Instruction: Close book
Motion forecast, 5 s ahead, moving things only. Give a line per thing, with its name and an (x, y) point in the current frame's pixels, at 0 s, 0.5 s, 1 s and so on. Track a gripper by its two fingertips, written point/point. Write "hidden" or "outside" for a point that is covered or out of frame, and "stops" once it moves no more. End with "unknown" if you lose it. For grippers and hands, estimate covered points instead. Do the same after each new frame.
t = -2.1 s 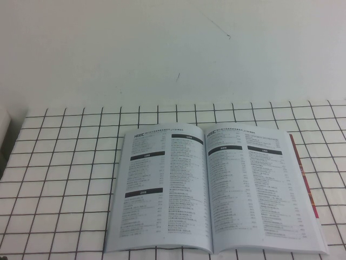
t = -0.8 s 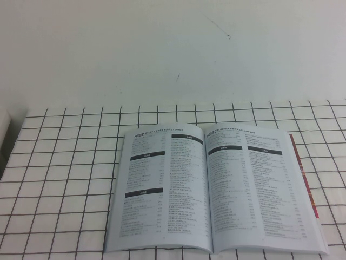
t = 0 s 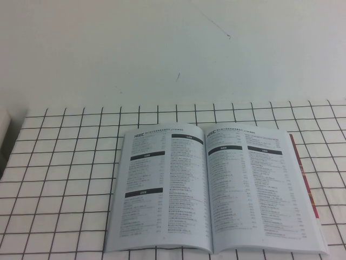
white catalogue book: (211, 188) (211, 188) (211, 188) (211, 188) (211, 189) (212, 189) (224, 188) (241, 184) (259, 178) (266, 185) (267, 190)
left gripper: outside outside (81, 164)/(78, 187) (103, 151)/(102, 162) (115, 155)/(115, 162) (119, 159)/(118, 165) (146, 164)/(146, 171) (183, 162)/(183, 168) (216, 139)/(216, 145) (197, 121)/(195, 135) (124, 116)/(121, 153)
right gripper: outside outside outside (272, 173)/(276, 180) (246, 173)/(249, 180) (240, 174)/(243, 181) (240, 175)/(244, 182) (242, 175)/(246, 182) (267, 158)/(271, 164) (298, 131)/(303, 138) outside

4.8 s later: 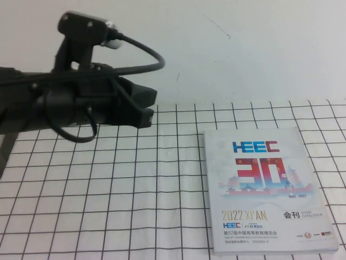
left gripper: (156, 95)/(152, 118) (76, 148)/(75, 207) (31, 212)/(38, 217) outside outside outside outside outside outside outside outside

